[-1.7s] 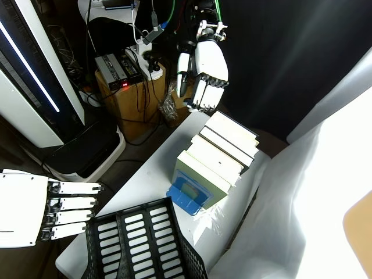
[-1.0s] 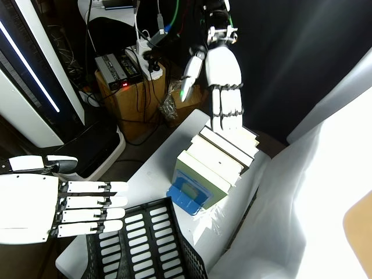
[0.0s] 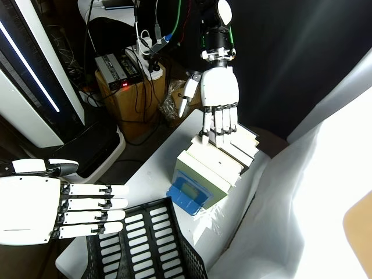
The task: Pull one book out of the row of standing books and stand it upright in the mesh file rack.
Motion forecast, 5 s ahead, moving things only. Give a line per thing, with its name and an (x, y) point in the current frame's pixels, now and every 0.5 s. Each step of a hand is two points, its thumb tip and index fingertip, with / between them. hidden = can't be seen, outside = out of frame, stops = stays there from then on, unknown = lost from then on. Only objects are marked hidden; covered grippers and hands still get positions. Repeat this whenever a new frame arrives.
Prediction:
cream hardcover book: (212, 161) (203, 156) (195, 151) (189, 148) (188, 146) stops
left robot hand: (78, 166)/(129, 190) (78, 166)/(128, 191) (78, 166)/(127, 192) (77, 166)/(126, 193) (77, 167)/(125, 194) (76, 167)/(126, 191) (87, 153)/(143, 165) (116, 136)/(160, 135) (138, 128)/(174, 120) (150, 127)/(189, 114) (152, 126)/(189, 111)
right robot hand: (180, 117)/(205, 144) (168, 109)/(191, 138) (157, 101)/(177, 132) (149, 95)/(168, 127) (146, 90)/(166, 124) (148, 85)/(168, 119) (171, 74)/(201, 102) (198, 58)/(236, 82) (211, 51)/(249, 71) (214, 50)/(252, 67) (218, 49)/(256, 65)

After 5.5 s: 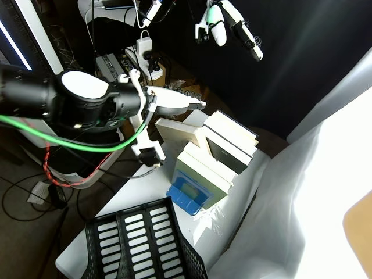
cream hardcover book: (187, 145) (187, 145) (186, 145) (185, 147) (184, 149) (184, 148) (186, 145) (191, 142) (195, 138) (201, 135) (209, 133)
left robot hand: (154, 123)/(196, 102) (158, 129)/(196, 106) (159, 137)/(193, 115) (162, 140)/(186, 125) (164, 141)/(183, 130) (164, 140)/(182, 129) (164, 135)/(183, 125) (165, 129)/(186, 118) (169, 123)/(190, 111) (175, 117)/(199, 103) (185, 115)/(214, 96)
right robot hand: (221, 45)/(259, 60) (224, 44)/(262, 54) (225, 42)/(262, 51) (225, 39)/(263, 49) (226, 36)/(264, 46) (226, 36)/(264, 45) (226, 36)/(263, 45) (226, 36)/(264, 45) (226, 37)/(264, 47) (226, 38)/(265, 49) (226, 39)/(266, 53)

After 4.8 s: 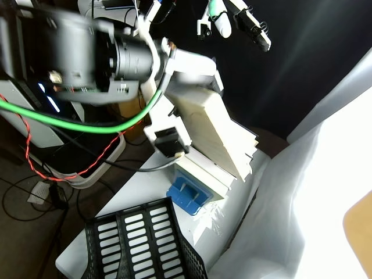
cream hardcover book: (207, 132) (212, 134) (219, 137) (203, 224) (186, 233) (168, 242) (160, 245) (169, 241) (177, 236) (178, 234) (168, 237)
left robot hand: (180, 113)/(207, 97) (193, 117)/(224, 94) (196, 119)/(235, 88) (146, 151)/(224, 125) (142, 176)/(206, 158) (138, 201)/(188, 191) (140, 216)/(180, 210) (149, 214)/(185, 207) (159, 213)/(190, 205) (161, 211)/(190, 204) (151, 215)/(180, 209)
right robot hand: (227, 38)/(266, 51) (226, 41)/(266, 55) (226, 43)/(266, 57) (224, 47)/(264, 60) (222, 50)/(262, 63) (220, 53)/(260, 66) (219, 55)/(259, 69) (219, 56)/(259, 70) stops

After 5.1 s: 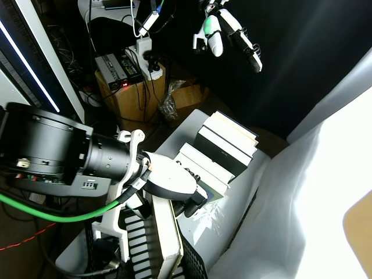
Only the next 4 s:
cream hardcover book: (165, 238) (170, 239) (174, 243) (177, 245) (181, 246) (179, 245) (178, 244) stops
left robot hand: (148, 216)/(177, 210) (154, 217)/(184, 211) (158, 220)/(194, 216) (156, 220)/(206, 214) (153, 214)/(212, 203) (153, 181)/(207, 176) (153, 149)/(202, 149) (141, 124)/(193, 131) (123, 117)/(185, 128)
right robot hand: (218, 56)/(257, 72) (218, 57)/(258, 73) (218, 58)/(258, 74) (218, 59)/(257, 75) (217, 59)/(257, 75) (213, 61)/(255, 80) (208, 63)/(252, 85) (198, 65)/(242, 88) (188, 66)/(228, 90)

